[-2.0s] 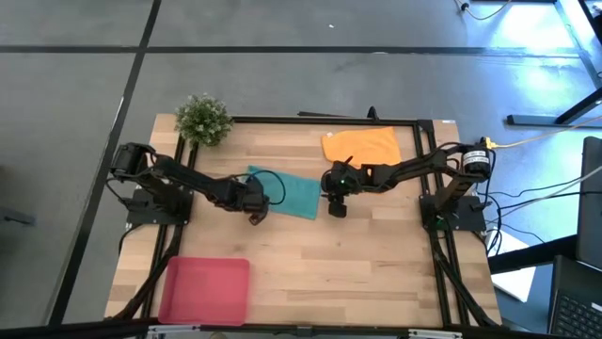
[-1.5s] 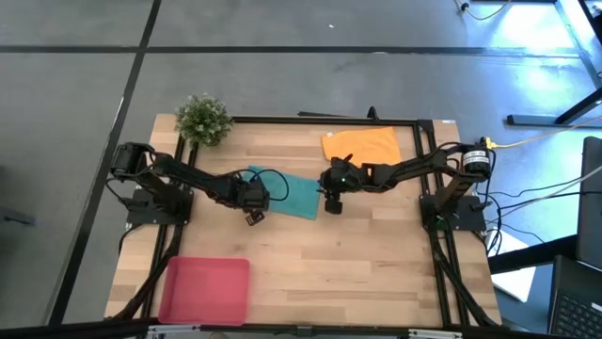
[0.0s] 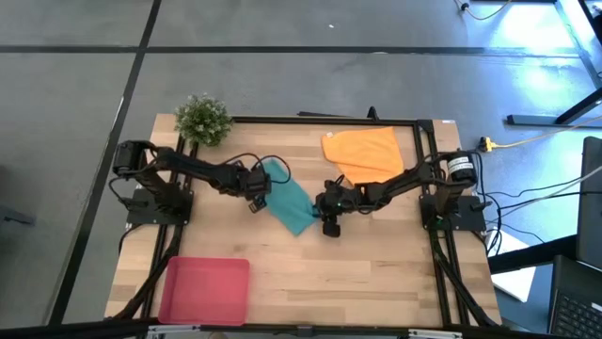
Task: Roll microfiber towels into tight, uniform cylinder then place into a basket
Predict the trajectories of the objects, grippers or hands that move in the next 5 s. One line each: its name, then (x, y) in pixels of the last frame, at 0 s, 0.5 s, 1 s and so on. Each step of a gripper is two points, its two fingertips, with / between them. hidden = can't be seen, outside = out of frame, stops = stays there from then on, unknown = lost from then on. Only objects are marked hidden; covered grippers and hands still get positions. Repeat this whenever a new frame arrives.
robot's left gripper: (254, 185)/(256, 188) (267, 175)/(269, 179) (275, 186)/(277, 190) (268, 199)/(270, 203) (267, 186)/(268, 189) (272, 191)/(273, 195) (272, 213)/(273, 217) (272, 226)/(273, 231) stops
robot's right gripper: (315, 219)/(315, 211) (314, 230)/(313, 221) (314, 217)/(314, 208) (319, 221)/(318, 213) (316, 230)/(315, 221) (314, 221)/(313, 212) (314, 223)/(312, 214) (314, 230)/(311, 221) (317, 235)/(313, 227) (316, 232)/(313, 227) (314, 228)/(314, 228)

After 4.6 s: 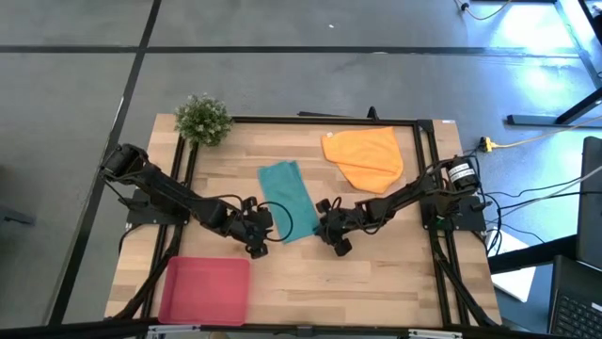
teal microfiber towel: (289, 202) (287, 200) (281, 193) (278, 183) stops
robot's left gripper: (272, 226)/(273, 230) (272, 226)/(273, 230) (272, 227)/(273, 231) (270, 232)/(271, 236) (272, 225)/(273, 229) (275, 215)/(277, 221) (276, 212)/(278, 220) (276, 208)/(279, 216) (279, 208)/(281, 216) (278, 212)/(279, 213) (278, 219)/(278, 219)
robot's right gripper: (316, 231)/(314, 228) (313, 228)/(313, 228) (301, 212)/(301, 212) (297, 187)/(297, 187) (294, 188)/(294, 188) (294, 187)/(294, 187) (293, 186)/(293, 186) (292, 186)/(292, 186) (291, 185)/(291, 185) (291, 185)/(291, 185) (297, 190)/(297, 190)

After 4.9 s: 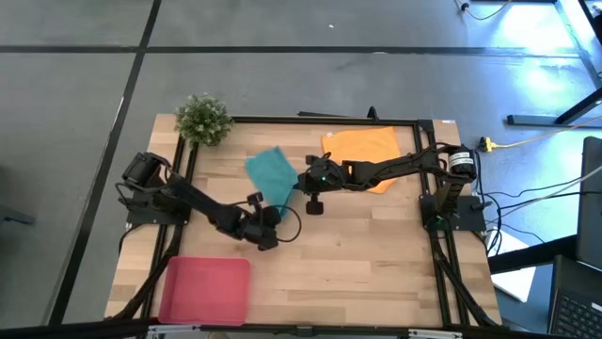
teal microfiber towel: (273, 179) (273, 191) (272, 199) (269, 199) (270, 208) (269, 210) (267, 206) (266, 202) (265, 199) stops
robot's left gripper: (278, 216)/(278, 216) (278, 230)/(278, 230) (274, 234)/(274, 234) (272, 236)/(272, 236) (272, 251)/(272, 251) (269, 240)/(269, 240) (266, 234)/(266, 234) (260, 227)/(260, 227) (259, 218)/(259, 218) stops
robot's right gripper: (294, 187)/(294, 187) (308, 206)/(308, 206) (298, 210)/(298, 210) (296, 206)/(296, 206) (305, 228)/(305, 228) (289, 216)/(289, 216) (287, 206)/(287, 206) (285, 199)/(285, 199) (284, 195)/(284, 195) (284, 196)/(284, 196) (287, 200)/(287, 200)

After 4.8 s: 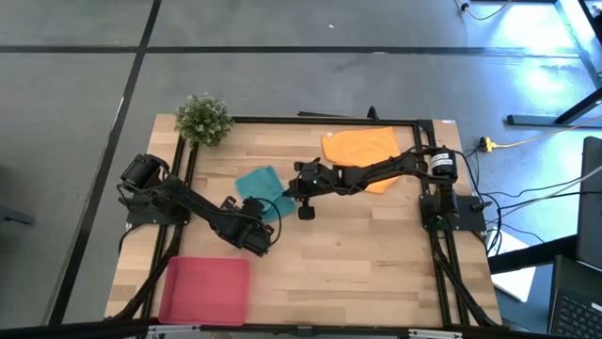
teal microfiber towel: (264, 194) (266, 201) (265, 207) (264, 211) (262, 216) (262, 216) (263, 214) (265, 210) (265, 206) stops
robot's left gripper: (256, 211)/(256, 211) (270, 230)/(270, 230) (276, 251)/(276, 251) (269, 261)/(269, 261) (269, 260)/(269, 260) (271, 257)/(271, 257) (269, 243)/(269, 243) (253, 229)/(253, 229) (252, 226)/(252, 226) stops
robot's right gripper: (283, 195)/(283, 195) (295, 218)/(295, 218) (299, 233)/(299, 233) (287, 230)/(287, 230) (276, 216)/(276, 216) (274, 212)/(274, 212) (275, 211)/(275, 211) (275, 212)/(275, 212) (274, 201)/(274, 201) (276, 197)/(276, 197) (280, 204)/(280, 204)

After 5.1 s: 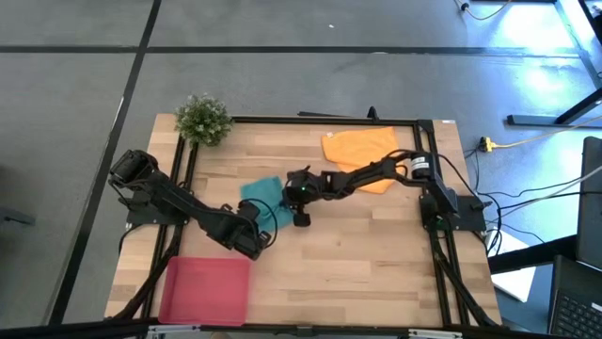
teal microfiber towel: (266, 204) (270, 221) (270, 224) (267, 221) (267, 220) (269, 218) stops
robot's left gripper: (255, 223)/(255, 223) (259, 236)/(259, 236) (257, 237)/(257, 237) (254, 237)/(254, 237) (253, 236)/(253, 236) (253, 235)/(253, 235) (252, 229)/(256, 231) (250, 221)/(253, 223) (262, 222)/(263, 225) (266, 223)/(267, 226) (267, 227)/(267, 228)
robot's right gripper: (281, 207)/(281, 207) (287, 228)/(287, 228) (284, 231)/(283, 227) (280, 221)/(279, 214) (281, 209)/(280, 202) (300, 191)/(299, 184) (313, 190)/(312, 183) stops

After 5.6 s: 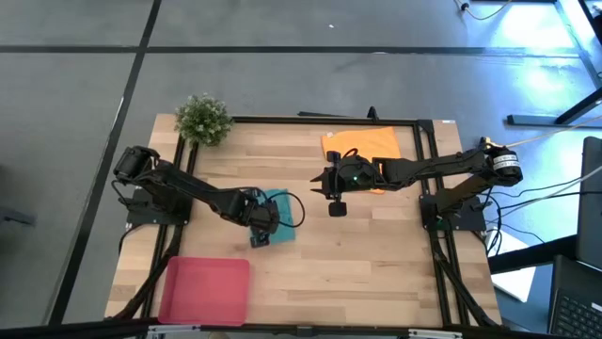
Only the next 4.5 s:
teal microfiber towel: (271, 217) (272, 212) (272, 208) (273, 206) (274, 206) (275, 206) (274, 204) (275, 200) (278, 199) (281, 199)
robot's left gripper: (266, 219)/(266, 219) (266, 210)/(266, 210) (267, 205)/(267, 205) (267, 203)/(268, 207) (262, 205)/(263, 209) (253, 215)/(255, 219) (252, 219)/(254, 223) (253, 219)/(255, 224) (256, 222)/(258, 226) (260, 216)/(261, 222)
robot's right gripper: (312, 190)/(311, 182) (312, 190)/(311, 182) (312, 190)/(311, 182) (312, 190)/(311, 182) (312, 213)/(309, 206) (298, 233)/(294, 227) (289, 230)/(286, 224) (297, 223)/(294, 219) (299, 220)/(299, 220) (300, 220)/(300, 220)

